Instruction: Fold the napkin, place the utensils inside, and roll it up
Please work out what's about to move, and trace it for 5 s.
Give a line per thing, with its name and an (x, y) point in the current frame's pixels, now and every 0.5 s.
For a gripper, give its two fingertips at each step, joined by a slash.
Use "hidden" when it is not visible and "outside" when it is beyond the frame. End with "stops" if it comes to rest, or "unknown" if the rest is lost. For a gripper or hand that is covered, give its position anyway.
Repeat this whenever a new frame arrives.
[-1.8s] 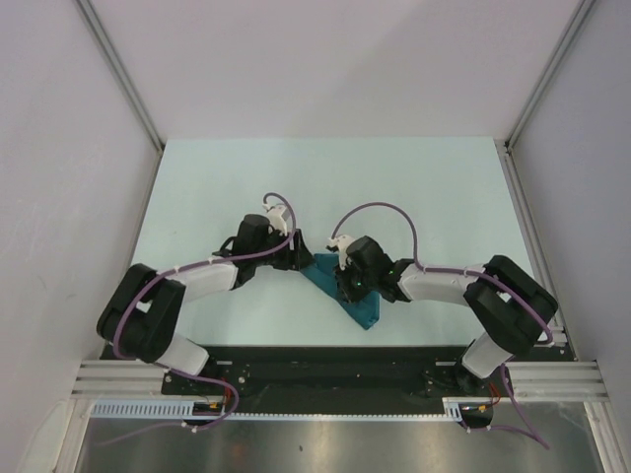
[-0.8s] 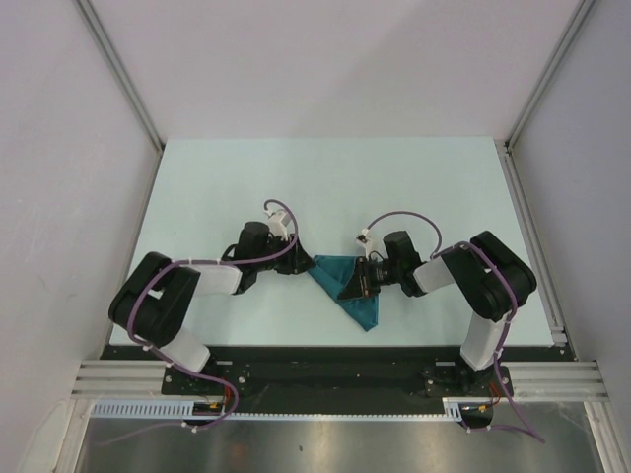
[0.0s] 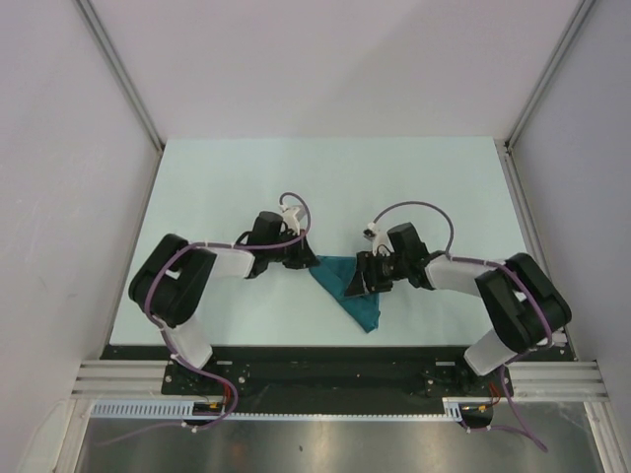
robot's left gripper: (319, 263)/(319, 263) (321, 263)/(321, 263) (321, 263)/(321, 263) (322, 260)/(323, 261) (304, 240)/(321, 241) (310, 254)/(322, 255) (322, 262)/(322, 262) (324, 264)/(324, 264) (325, 263)/(325, 263) (311, 247)/(327, 248) (306, 256)/(321, 256)
robot's right gripper: (345, 294)/(357, 293) (333, 299)/(350, 286) (339, 303)/(349, 293) (341, 299)/(349, 294) (343, 295)/(346, 294) (346, 296)/(347, 296) (345, 297)/(353, 296) (339, 305)/(356, 297) (349, 312)/(361, 304) (354, 305)/(356, 304) (357, 304)/(359, 304)

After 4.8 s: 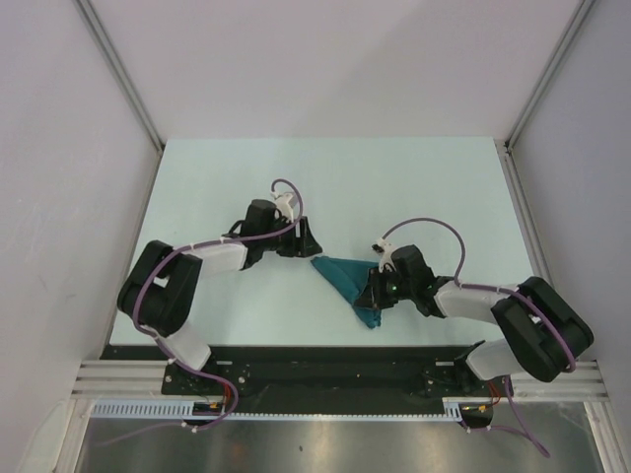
teal cloth napkin: (354, 285) (356, 285) (357, 288) (356, 290) (356, 290) (356, 288) (354, 290) (348, 299) stops
robot's left gripper: (305, 248)/(321, 249) (313, 257)/(325, 257) (327, 264)/(327, 264) (328, 263)/(328, 263) (327, 263)/(327, 263) (328, 263)/(328, 263) (307, 243)/(321, 242) (297, 261)/(311, 259) (313, 269)/(321, 268) (321, 266)/(321, 266) (321, 267)/(321, 267)
robot's right gripper: (356, 304)/(358, 304) (358, 304)/(359, 304) (356, 305)/(363, 306) (335, 296)/(353, 286) (337, 297)/(351, 286) (341, 293)/(353, 285) (342, 285)/(344, 284) (335, 302)/(337, 302) (337, 302)/(338, 302) (344, 304)/(354, 301) (344, 316)/(358, 308)

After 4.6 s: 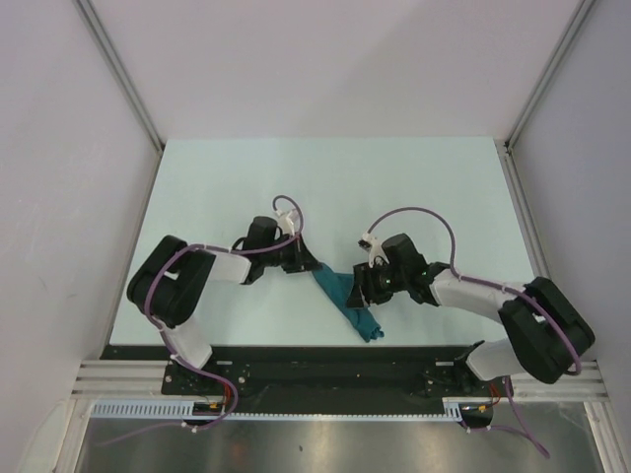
robot's left gripper: (321, 266)/(321, 266) (321, 267)/(321, 267) (323, 265)/(323, 265) (324, 264)/(324, 264) (324, 264)/(324, 264) (324, 262)/(324, 262) (318, 257)/(329, 256) (300, 245)/(315, 243) (315, 265)/(324, 265) (326, 268)/(326, 268) (328, 267)/(328, 267)
robot's right gripper: (345, 305)/(357, 301) (347, 320)/(362, 313) (359, 330)/(374, 325) (348, 305)/(371, 295) (337, 302)/(357, 289) (331, 307)/(348, 294) (339, 298)/(342, 297) (339, 305)/(341, 304) (341, 305)/(342, 305) (343, 297)/(353, 296) (349, 292)/(366, 287)

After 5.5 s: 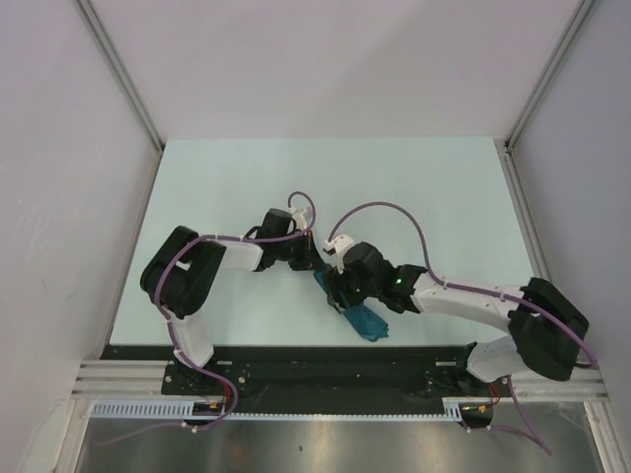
robot's left gripper: (327, 268)/(327, 268) (327, 268)/(327, 268) (322, 264)/(332, 263) (297, 255)/(313, 253) (308, 273)/(320, 272) (320, 277)/(320, 277) (319, 278)/(319, 278) (321, 276)/(321, 276) (321, 274)/(321, 274) (301, 251)/(313, 247) (312, 265)/(325, 263)
robot's right gripper: (329, 301)/(346, 287) (328, 307)/(344, 292) (336, 305)/(348, 296) (333, 303)/(336, 301) (333, 310)/(335, 309) (334, 304)/(340, 303) (321, 311)/(337, 294) (329, 318)/(339, 303) (332, 309)/(342, 298) (335, 301)/(339, 298) (341, 302)/(343, 301)

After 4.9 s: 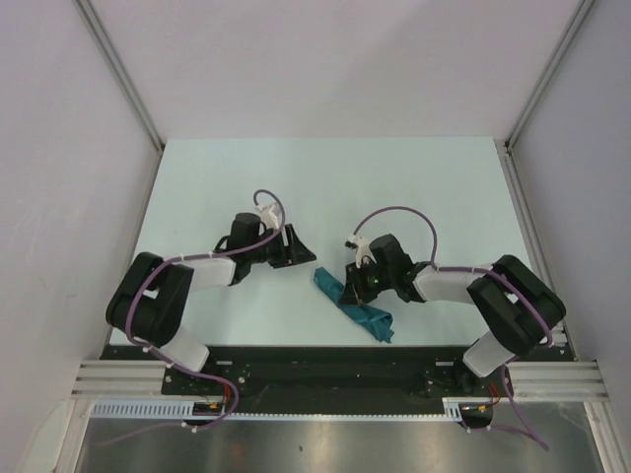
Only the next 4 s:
teal cloth napkin: (353, 305) (356, 308) (357, 309) (357, 309) (355, 306) (358, 288) (356, 243) stops
robot's left gripper: (303, 259)/(315, 257) (329, 274)/(330, 274) (331, 275)/(331, 275) (331, 273)/(331, 273) (330, 268)/(332, 267) (276, 232)/(296, 224) (264, 229)/(286, 223) (243, 235)/(268, 230) (227, 231)/(255, 232)
robot's right gripper: (339, 302)/(342, 300) (341, 302)/(344, 301) (347, 312)/(362, 304) (355, 325)/(373, 315) (362, 317)/(370, 314) (360, 299)/(367, 297) (355, 254)/(363, 253) (333, 255)/(360, 246) (383, 248)/(411, 244)

